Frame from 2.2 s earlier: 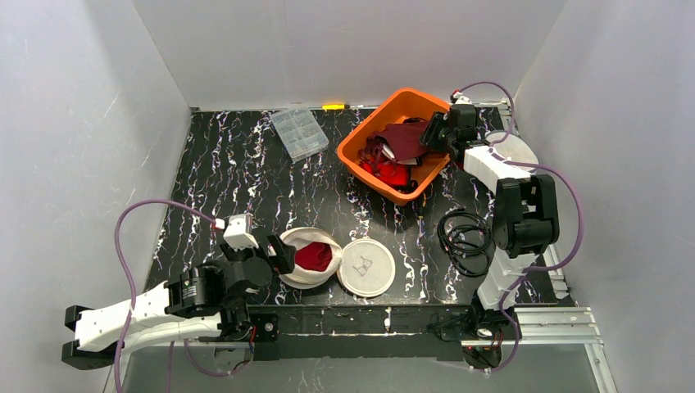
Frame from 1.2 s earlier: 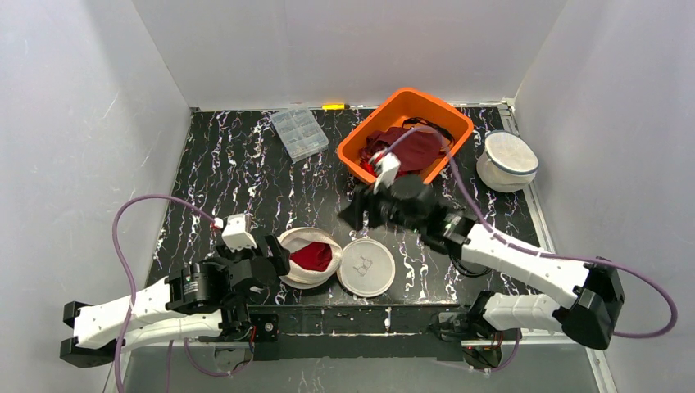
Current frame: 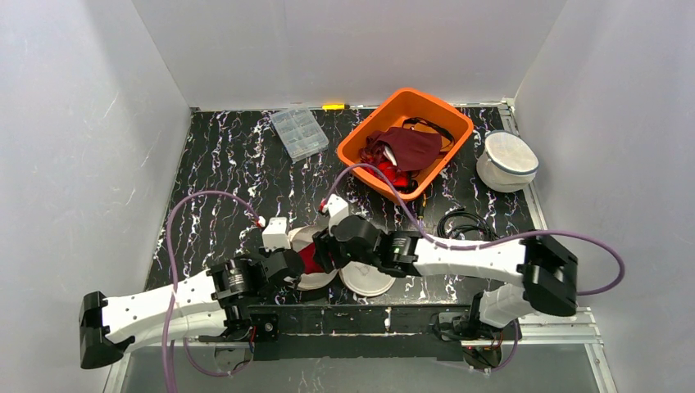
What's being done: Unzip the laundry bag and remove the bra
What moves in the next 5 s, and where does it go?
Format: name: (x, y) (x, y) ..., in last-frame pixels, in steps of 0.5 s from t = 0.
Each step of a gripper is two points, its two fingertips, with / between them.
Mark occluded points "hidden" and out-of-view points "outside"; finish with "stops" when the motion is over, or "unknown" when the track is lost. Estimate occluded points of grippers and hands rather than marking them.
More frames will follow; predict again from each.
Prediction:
white round mesh laundry bag: (336, 262) (338, 263) (340, 266) (346, 272) (347, 272) (347, 273) (347, 273) (347, 271) (346, 269) stops
dark red bra: (313, 257) (313, 261) (318, 261) (326, 259) (332, 262) (335, 262) (336, 262) (331, 249) (328, 235) (336, 238) (342, 242)
robot's right gripper: (314, 257)/(328, 246) (319, 262)/(322, 260) (325, 247)/(325, 247) (342, 228)/(342, 228) (339, 253)/(353, 245) (354, 257)/(376, 252) (356, 266)/(373, 265) (348, 248)/(348, 248) (346, 224)/(346, 224) (349, 230)/(349, 230) (387, 221)/(387, 221)

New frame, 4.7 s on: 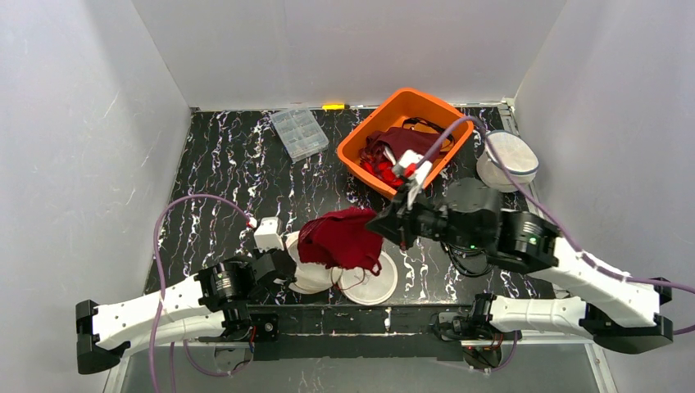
dark red bra: (341, 240) (343, 243) (344, 246) (345, 251) (344, 260) (342, 252) (329, 235) (323, 233) (323, 234) (324, 238) (333, 245)
robot's left gripper: (294, 262)/(295, 262) (290, 264)/(292, 264) (278, 251)/(302, 252) (301, 240)/(319, 265) (308, 244)/(318, 272) (322, 251)/(323, 253) (314, 226)/(316, 226) (312, 228)/(313, 228) (311, 232)/(312, 231) (318, 237)/(319, 236) (332, 240)/(333, 240)
robot's right gripper: (366, 223)/(366, 223) (381, 244)/(381, 244) (374, 249)/(374, 249) (369, 232)/(369, 232) (366, 240)/(366, 240) (360, 232)/(360, 232) (349, 224)/(349, 224) (337, 224)/(342, 221) (342, 226)/(365, 214) (347, 231)/(365, 216) (341, 232)/(349, 220)

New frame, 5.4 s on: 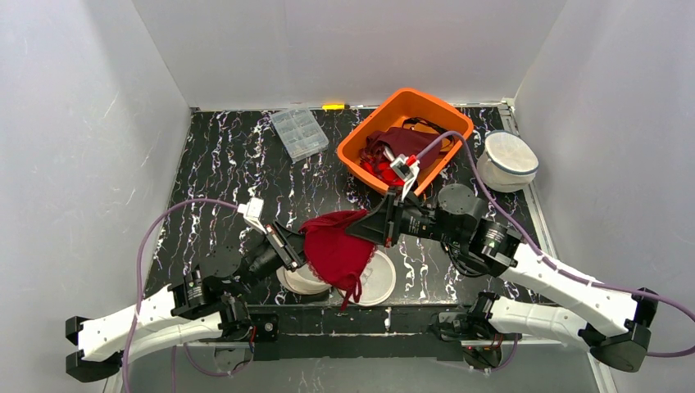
white round mesh laundry bag: (336, 270) (336, 270) (336, 270) (336, 270) (336, 270) (336, 270) (336, 270) (336, 270) (337, 270) (344, 262) (361, 233)
dark red bra: (338, 249) (357, 168) (395, 125) (390, 149) (405, 149) (410, 150) stops
robot's left gripper: (330, 239)/(332, 238) (291, 254)/(309, 242) (273, 262)/(293, 248) (272, 263)/(293, 249) (269, 262)/(292, 249) (262, 250)/(296, 244) (270, 253)/(297, 253) (278, 259)/(288, 259) (287, 261)/(289, 261) (294, 258)/(296, 258) (327, 246)/(329, 246)
robot's right gripper: (346, 227)/(346, 227) (373, 150)/(373, 150) (411, 106)/(411, 106) (403, 141)/(403, 141) (413, 140)/(432, 148) (402, 122)/(431, 127) (381, 227)/(401, 226) (383, 258)/(403, 260) (386, 272)/(393, 272) (394, 247)/(394, 247) (402, 208)/(402, 208)

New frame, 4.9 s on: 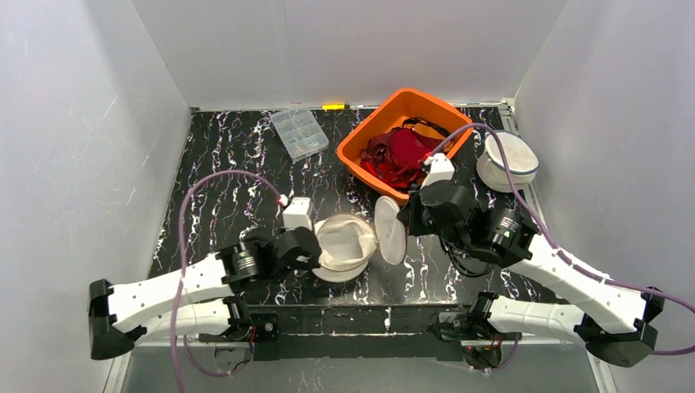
white round mesh laundry bag: (357, 242) (373, 208) (364, 214) (368, 229) (365, 233) (362, 235) (359, 237) (357, 238) stops
robot's left gripper: (319, 249)/(320, 249) (327, 231)/(328, 231) (337, 219)/(339, 219) (335, 219)/(337, 219) (338, 238)/(339, 238) (325, 242)/(343, 243) (345, 226)/(367, 228) (359, 224)/(385, 232) (362, 224)/(379, 227) (366, 223)/(370, 224) (329, 231)/(354, 230)
robot's right gripper: (399, 214)/(399, 214) (418, 170)/(418, 170) (402, 174)/(402, 174) (405, 160)/(405, 160) (397, 181)/(397, 181) (393, 197)/(393, 197) (380, 200)/(380, 200) (368, 200)/(368, 200) (365, 203)/(365, 203) (363, 202)/(367, 202) (386, 224)/(406, 220)

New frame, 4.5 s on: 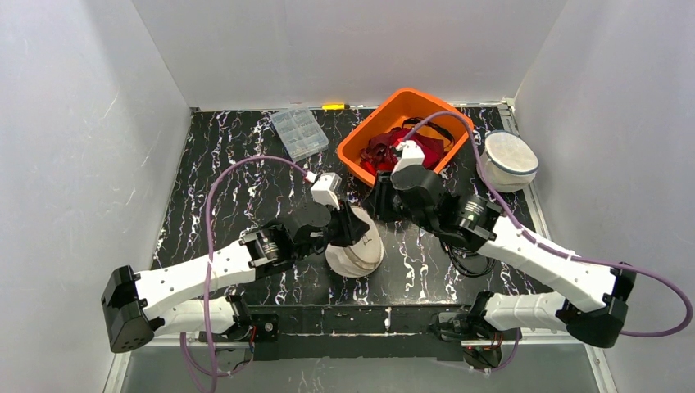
white round mesh laundry bag: (354, 242) (354, 242) (354, 242) (353, 243) (349, 234) (350, 242) (345, 254) (336, 262) (334, 264) stops
robot's left gripper: (363, 225)/(368, 225) (327, 231)/(352, 229) (336, 238)/(351, 235) (339, 247)/(347, 245) (342, 239)/(344, 239) (343, 243)/(344, 243) (339, 258)/(340, 257) (321, 269)/(325, 268) (304, 270)/(315, 267) (304, 275)/(315, 272) (312, 274)/(321, 270)
robot's right gripper: (364, 202)/(373, 201) (386, 227)/(406, 223) (383, 234)/(402, 229) (376, 246)/(394, 242) (376, 248)/(392, 243) (382, 242)/(397, 236) (375, 255)/(390, 249) (367, 261)/(383, 256) (360, 264)/(377, 259) (354, 255)/(366, 254) (354, 255)/(354, 255)

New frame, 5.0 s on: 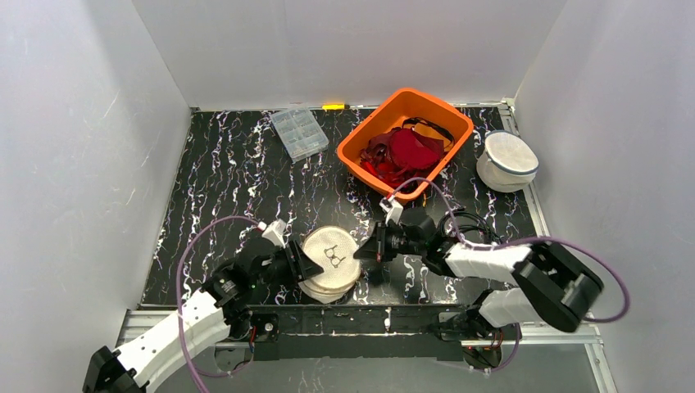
white round mesh laundry bag: (329, 264) (351, 250) (354, 255) (354, 254) (352, 255) (351, 265) stops
robot's left gripper: (313, 273)/(322, 269) (331, 242)/(342, 240) (316, 265)/(327, 263) (322, 269)/(329, 266) (320, 267)/(321, 267) (318, 269)/(319, 269) (310, 252)/(322, 250) (330, 258)/(341, 257) (342, 255)/(350, 254) (340, 263)/(346, 263) (335, 257)/(347, 256)
robot's right gripper: (354, 254)/(354, 254) (375, 242)/(375, 242) (380, 251)/(380, 251) (380, 252)/(380, 252) (376, 250)/(376, 250) (373, 263)/(373, 263) (375, 267)/(375, 267) (376, 262)/(391, 260) (366, 260)/(371, 258) (371, 264)/(376, 263) (372, 260)/(386, 257)

